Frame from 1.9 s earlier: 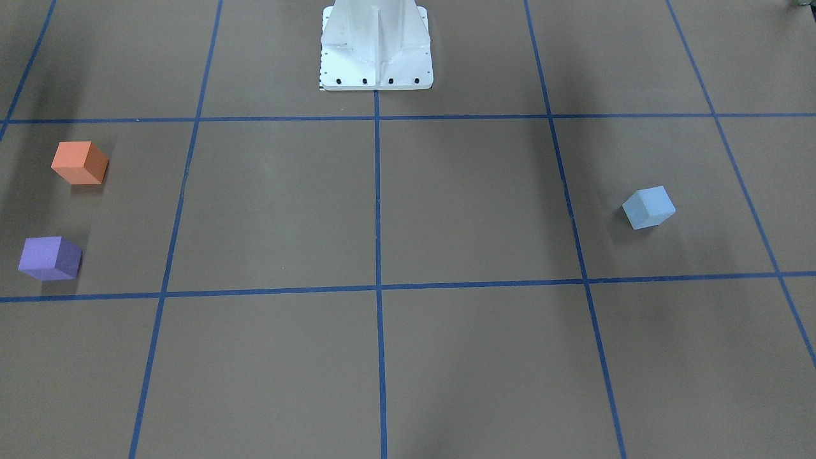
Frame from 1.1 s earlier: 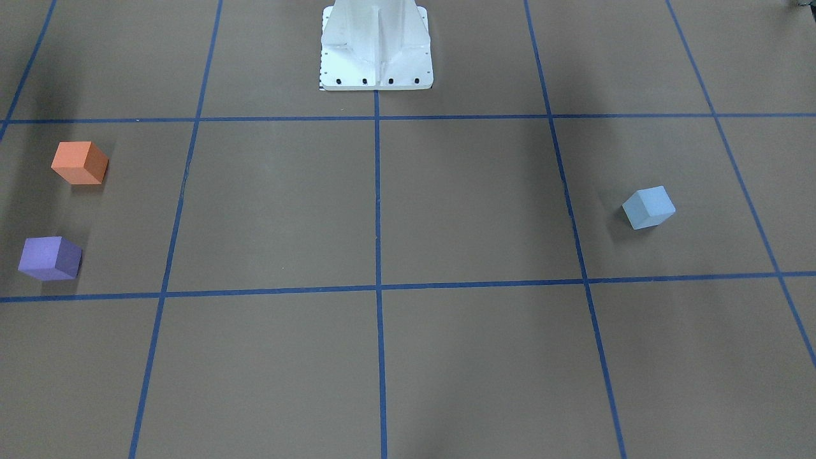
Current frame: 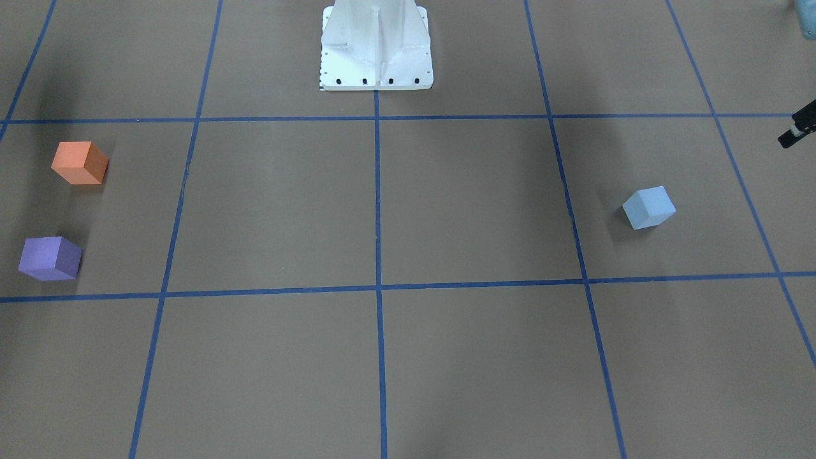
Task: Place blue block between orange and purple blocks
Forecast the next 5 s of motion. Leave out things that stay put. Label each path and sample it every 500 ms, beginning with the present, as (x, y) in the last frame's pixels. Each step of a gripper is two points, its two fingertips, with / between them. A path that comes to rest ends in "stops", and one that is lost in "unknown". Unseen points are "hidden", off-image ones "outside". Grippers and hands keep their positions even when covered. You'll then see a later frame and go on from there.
light blue block: (649, 208) (649, 208) (649, 208) (649, 208) (625, 207) (571, 205) (516, 204) (452, 206) (397, 210) (387, 209) (381, 208)
robot's left gripper: outside/(797, 157) (755, 182)/(715, 187) (698, 204)/(655, 206) (674, 205)/(632, 205) (670, 216)/(632, 215) (653, 217)/(627, 215) (595, 208)/(566, 207) (462, 210)/(434, 209) (407, 215)/(382, 213) (396, 212)/(369, 210) (427, 221)/(379, 219)

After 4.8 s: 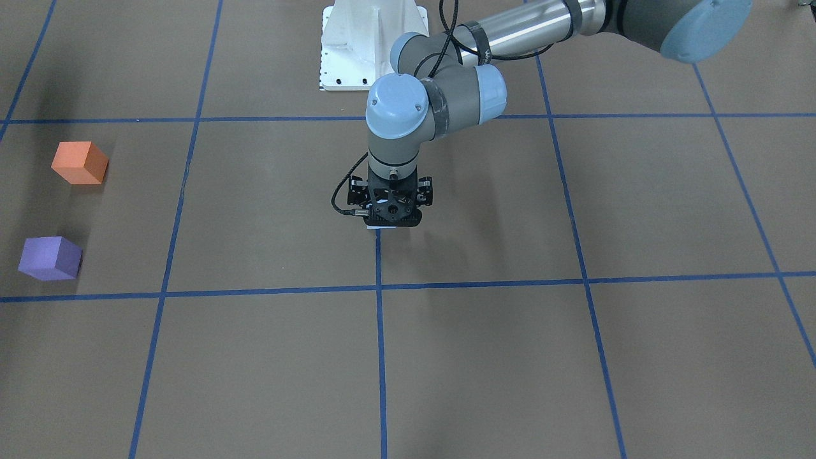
light blue block: (381, 208) (381, 208) (381, 208) (381, 208) (381, 208) (381, 208) (381, 208) (381, 208) (377, 207) (343, 202) (229, 194)
robot's left gripper: (408, 216)/(365, 214) (483, 220)/(432, 215) (658, 220)/(604, 207) outside/(797, 189) outside outside outside outside outside outside outside
robot's right gripper: outside outside (72, 149)/(20, 165) (180, 146)/(130, 159) (303, 149)/(252, 155) (383, 175)/(335, 178) (403, 201)/(357, 205) (401, 207)/(356, 210) (400, 214)/(369, 217) (374, 207)/(345, 210) (270, 200)/(238, 205)

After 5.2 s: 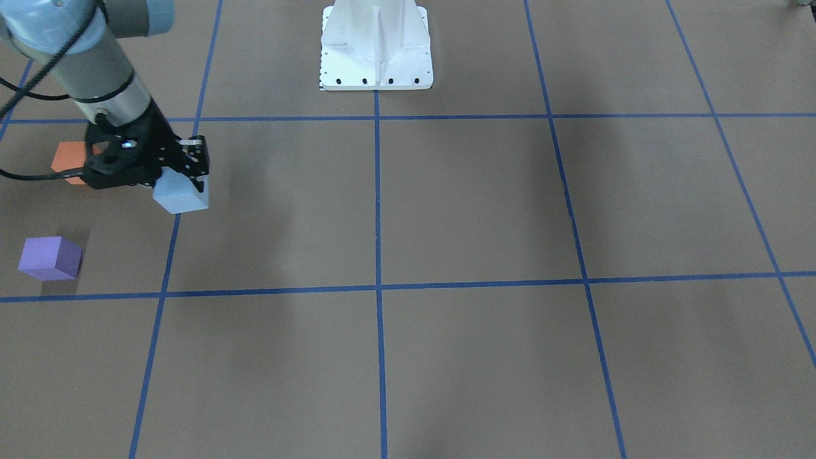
light blue block: (181, 190) (129, 194) (77, 198) (53, 206) (63, 209) stops
robot's right gripper: (207, 192)/(174, 198) (106, 184)/(73, 187) (73, 197)/(44, 198) (70, 211)/(44, 211) (81, 213)/(55, 213) (87, 208)/(49, 210) (44, 188)/outside outside outside stops

